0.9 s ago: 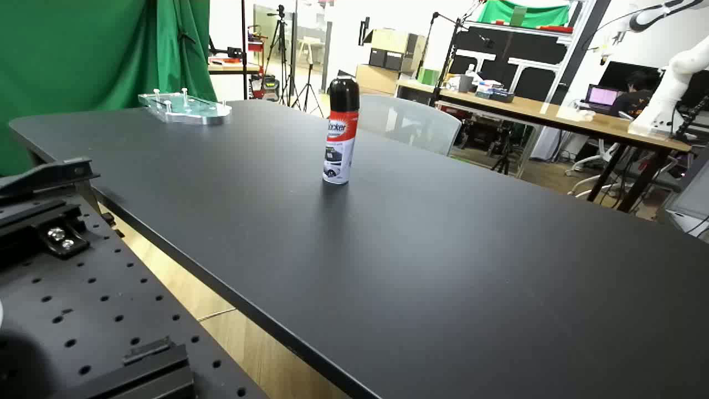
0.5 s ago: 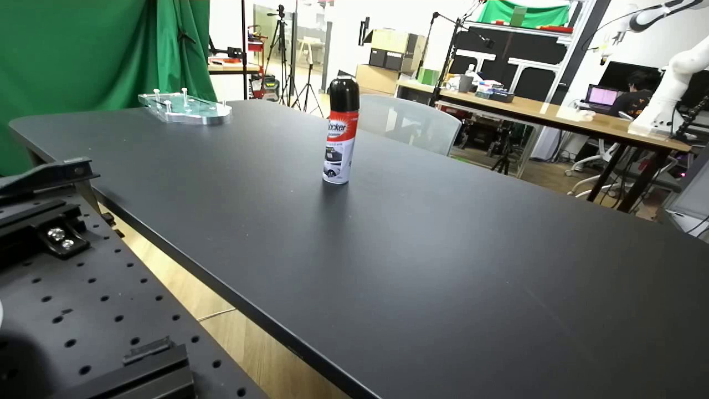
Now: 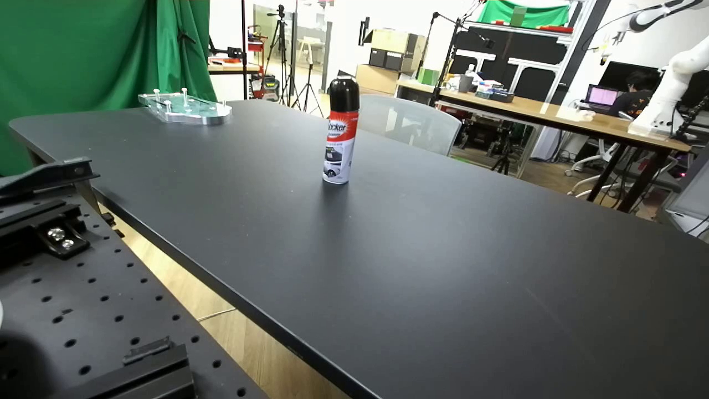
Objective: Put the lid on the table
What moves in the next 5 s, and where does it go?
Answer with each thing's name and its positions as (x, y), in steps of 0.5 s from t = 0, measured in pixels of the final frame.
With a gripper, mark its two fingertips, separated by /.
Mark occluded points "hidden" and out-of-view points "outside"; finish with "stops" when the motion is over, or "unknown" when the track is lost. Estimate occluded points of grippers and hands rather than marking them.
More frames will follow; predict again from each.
black plastic lid: (345, 94) (345, 94) (345, 94) (345, 94) (347, 95) (343, 91) (334, 78) (331, 57) (324, 53) (307, 96) (293, 136)
gripper: outside outside (390, 22)/(334, 29) (379, 68)/(329, 70) (375, 85)/(330, 85) (359, 89)/(332, 87) (348, 73)/(321, 71) (353, 41)/(325, 42) (337, 44)/(309, 45) (315, 88)/(288, 86) (310, 133)/(286, 128)

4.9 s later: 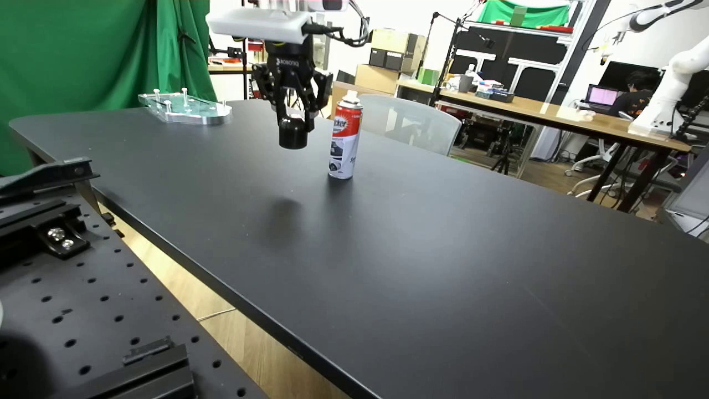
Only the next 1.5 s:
black plastic lid: (292, 133) (297, 157) (298, 170) (298, 171)
gripper: (308, 129)/(284, 124) (317, 159)/(294, 153) (313, 172)/(283, 162) (318, 157)/(283, 147)

